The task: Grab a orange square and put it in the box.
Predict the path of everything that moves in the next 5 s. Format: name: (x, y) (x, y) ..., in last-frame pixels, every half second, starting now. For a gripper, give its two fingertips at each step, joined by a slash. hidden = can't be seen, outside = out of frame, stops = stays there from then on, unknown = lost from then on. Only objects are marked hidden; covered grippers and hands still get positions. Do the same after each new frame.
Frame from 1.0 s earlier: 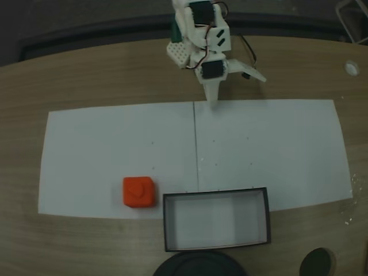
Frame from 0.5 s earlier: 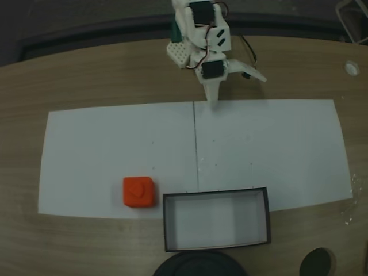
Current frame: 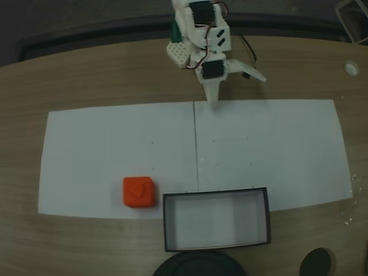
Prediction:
orange block: (139, 192) (139, 192) (139, 192) (139, 192) (138, 192) (135, 195) (131, 197) (169, 190) (208, 183) (197, 199) (187, 214)
gripper: (218, 115)/(218, 115) (219, 116)/(218, 115) (191, 100)/(195, 104) (174, 146)/(185, 108) (148, 182)/(163, 141) (146, 192)/(159, 151) (135, 210)/(142, 191) (134, 193)/(143, 176) (225, 197)/(222, 178) (222, 212)/(219, 187) (227, 187)/(225, 177)

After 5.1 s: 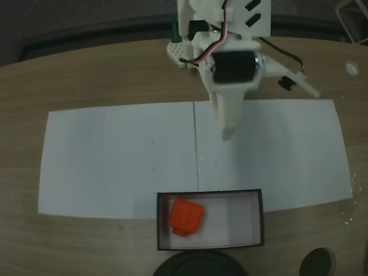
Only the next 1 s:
gripper: (231, 155)/(230, 150) (205, 6)/(205, 6) (194, 66)/(194, 66)

